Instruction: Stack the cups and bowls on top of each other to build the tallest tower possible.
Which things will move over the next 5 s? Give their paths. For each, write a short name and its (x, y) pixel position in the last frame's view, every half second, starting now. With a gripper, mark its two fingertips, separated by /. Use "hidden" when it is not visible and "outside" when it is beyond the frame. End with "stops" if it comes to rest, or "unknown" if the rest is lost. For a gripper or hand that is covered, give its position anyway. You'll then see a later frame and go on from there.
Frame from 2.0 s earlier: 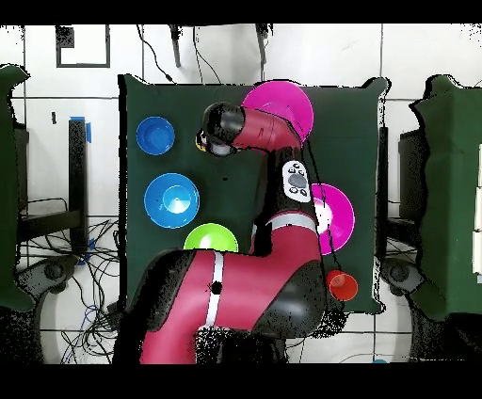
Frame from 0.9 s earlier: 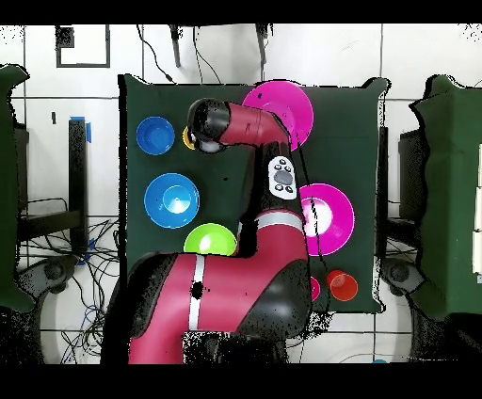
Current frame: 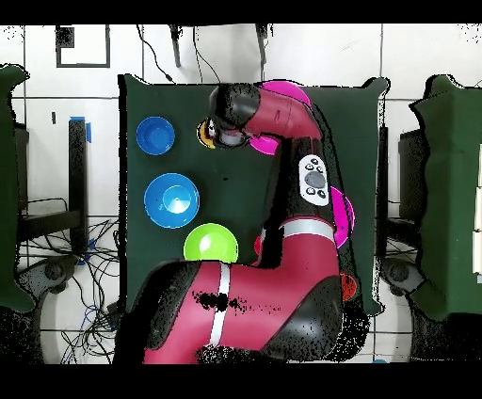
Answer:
yellow cup: (212, 134) (212, 133) (218, 130) (232, 121) (249, 114) (267, 112) (277, 118) (277, 128) (277, 128) (277, 125) (278, 121)
gripper: (217, 138)/(217, 138) (224, 140)/(224, 140) (226, 140)/(226, 140) (236, 132)/(236, 132) (251, 124)/(251, 124) (269, 119)/(269, 119) (283, 118)/(283, 118) (287, 127)/(287, 127) (284, 135)/(284, 135) (284, 134)/(284, 134) (285, 129)/(285, 129)

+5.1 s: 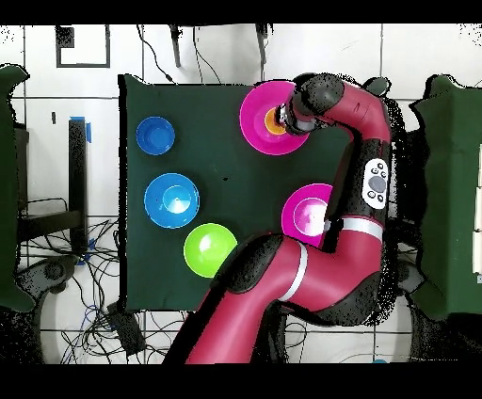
yellow cup: (278, 120) (276, 122) (276, 122) (276, 122) (271, 123) (267, 122) (267, 119) (267, 111) (270, 107) stops
gripper: (285, 126)/(285, 126) (280, 124)/(289, 125) (277, 123)/(290, 125) (274, 123)/(287, 125) (269, 123)/(282, 125) (266, 120)/(280, 122) (273, 117)/(277, 117) (279, 113)/(279, 113) (283, 109)/(283, 109) stops

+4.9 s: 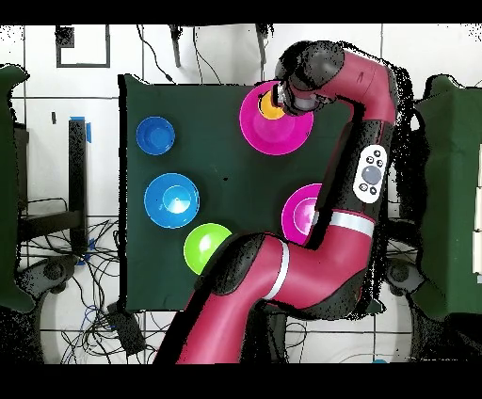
yellow cup: (273, 105) (273, 106) (274, 109) (273, 113) (272, 116) (276, 116) (282, 116) (284, 116) (280, 120) (277, 123) (277, 123)
gripper: (285, 107)/(285, 107) (286, 108)/(286, 108) (286, 110)/(286, 110) (285, 114)/(285, 114) (284, 117)/(284, 117) (286, 117)/(286, 117) (293, 116)/(293, 116) (295, 117)/(295, 117) (292, 121)/(292, 121) (289, 124)/(289, 124) (289, 124)/(289, 124)

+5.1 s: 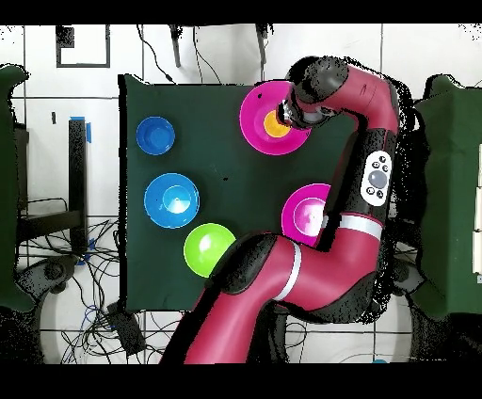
gripper: (289, 124)/(289, 124) (291, 124)/(291, 124) (292, 123)/(292, 123) (290, 121)/(290, 121) (286, 119)/(286, 119) (280, 117)/(293, 117) (280, 118)/(294, 117) (279, 121)/(292, 121) (274, 121)/(288, 121) (277, 124)/(291, 124) (273, 158)/(288, 156)

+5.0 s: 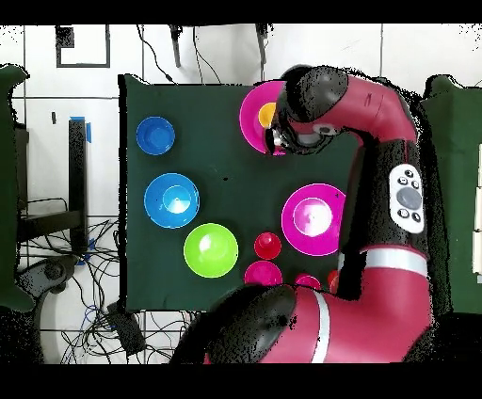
gripper: (273, 156)/(288, 154) (272, 191)/(289, 188) (266, 215)/(282, 213) (255, 235)/(270, 233) (250, 248)/(265, 246) (251, 251)/(266, 250) (252, 252)/(267, 251) (250, 256)/(265, 254) (249, 255)/(264, 254) (247, 257)/(261, 256) (242, 259)/(256, 257)

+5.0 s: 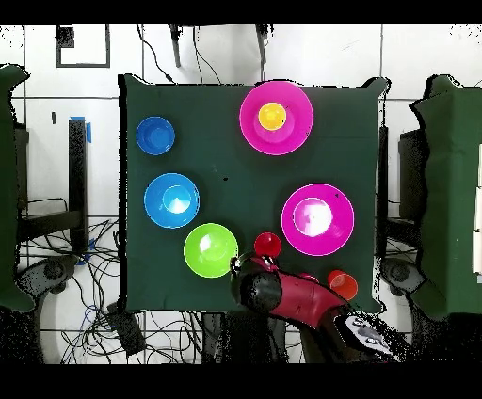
red cup: (267, 245) (253, 248) (249, 249) (249, 249) (250, 250) (252, 252) (254, 252) (254, 252) (254, 252) hidden hidden
small pink bowl: (263, 279) (264, 281) (265, 281) (270, 285) stops
gripper: (243, 259)/(257, 257) (234, 270)/(248, 268) (231, 275)/(245, 272) (235, 273)/(249, 271) (234, 269)/(248, 267) (226, 269)/(240, 266) (220, 265)/(234, 262) (209, 260)/(223, 257) (213, 240)/(227, 236) (216, 228)/(230, 225) (217, 229)/(231, 227)

